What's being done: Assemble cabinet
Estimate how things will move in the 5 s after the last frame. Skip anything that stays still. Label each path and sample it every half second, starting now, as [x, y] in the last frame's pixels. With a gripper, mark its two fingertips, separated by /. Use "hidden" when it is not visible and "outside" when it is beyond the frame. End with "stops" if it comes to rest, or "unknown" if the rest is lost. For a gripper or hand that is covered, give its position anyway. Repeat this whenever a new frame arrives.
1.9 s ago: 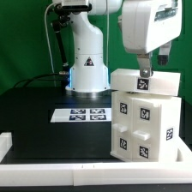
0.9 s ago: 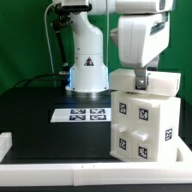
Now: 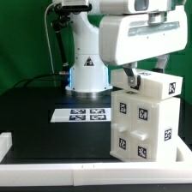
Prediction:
white cabinet top block: [146, 83] [148, 83] [149, 83] [153, 83] [159, 83] [164, 82] [168, 81] [167, 82] [163, 83] stops
white cabinet body with doors: [145, 128] [146, 128] [148, 128] [153, 127] [159, 127] [164, 127] [167, 127] [165, 127] [164, 128] stops
gripper: [137, 85]/[156, 79] [134, 84]/[161, 80] [133, 82]/[163, 81] [138, 81]/[168, 82] [145, 80]/[172, 83] [154, 79]/[175, 83] [166, 77]/[174, 83] [171, 77]/[173, 83] [175, 63]/[182, 68] [167, 65]/outside [160, 66]/outside

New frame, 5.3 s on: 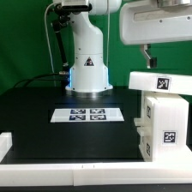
white cabinet top block: [163, 83] [163, 83] [163, 83] [163, 83] [163, 83] [163, 83] [163, 84] [164, 85] [166, 85] stops
gripper: [157, 68]/outside [156, 68]/outside [159, 70]/[190, 65] [166, 78]/[175, 71] [166, 85]/[165, 77] [163, 86]/[163, 79] [160, 86]/[164, 80] [153, 85]/[173, 82] [150, 85]/[177, 83] [151, 84]/[182, 84] [155, 83]/[184, 85]

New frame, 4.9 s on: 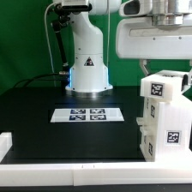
white cabinet top block: [167, 85] [167, 85] [164, 85] [162, 86] stops
white cabinet body with doors: [167, 128] [167, 128] [162, 128] [156, 129] [155, 129] stops
gripper: [154, 83]/[184, 84] [157, 82]/[183, 85] [170, 82]/[182, 86] [171, 81]/[182, 86] [174, 71]/[188, 73] [167, 69]/outside [161, 69]/outside [155, 70]/outside [156, 73]/outside [160, 75]/[175, 69] [169, 79]/[164, 73]

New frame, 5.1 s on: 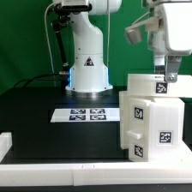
white cabinet body with doors: [155, 129] [155, 129] [154, 129] [153, 129] [155, 129] [157, 128] stops
gripper: [170, 80]/[161, 74] [166, 89]/[155, 82] [160, 89]/[155, 84] [154, 89]/[161, 85] [150, 89]/[171, 86] [147, 88]/[174, 87] [151, 86]/[181, 86] [153, 85]/[179, 87] [159, 85]/[176, 87] [159, 85]/[177, 89] [161, 72]/[183, 72]

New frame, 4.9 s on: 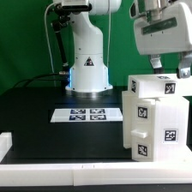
gripper: [161, 75]/[183, 76] [159, 66]/[184, 64] [149, 75]/outside [146, 76]/outside [151, 76]/[181, 71] [154, 77]/[171, 73] [169, 76]/[161, 73] [179, 72]/[160, 70] [177, 82]/[160, 78] [169, 88]/[155, 83] [164, 89]/[156, 84]

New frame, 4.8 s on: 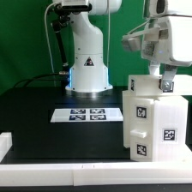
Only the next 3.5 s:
white cabinet top block: [163, 85] [162, 86] [158, 87] [157, 87] [158, 87] [159, 87] [155, 88] [147, 87]
white cabinet body with doors: [157, 128] [154, 128] [147, 128] [146, 128] [145, 128] [146, 128] [147, 128] [145, 127]
gripper: [165, 89]/[155, 84] [161, 89]/[156, 85] [149, 89]/[157, 86] [145, 88]/[164, 86] [142, 87]/[167, 87] [142, 87]/[171, 88] [142, 87]/[172, 88] [139, 86]/[165, 89]

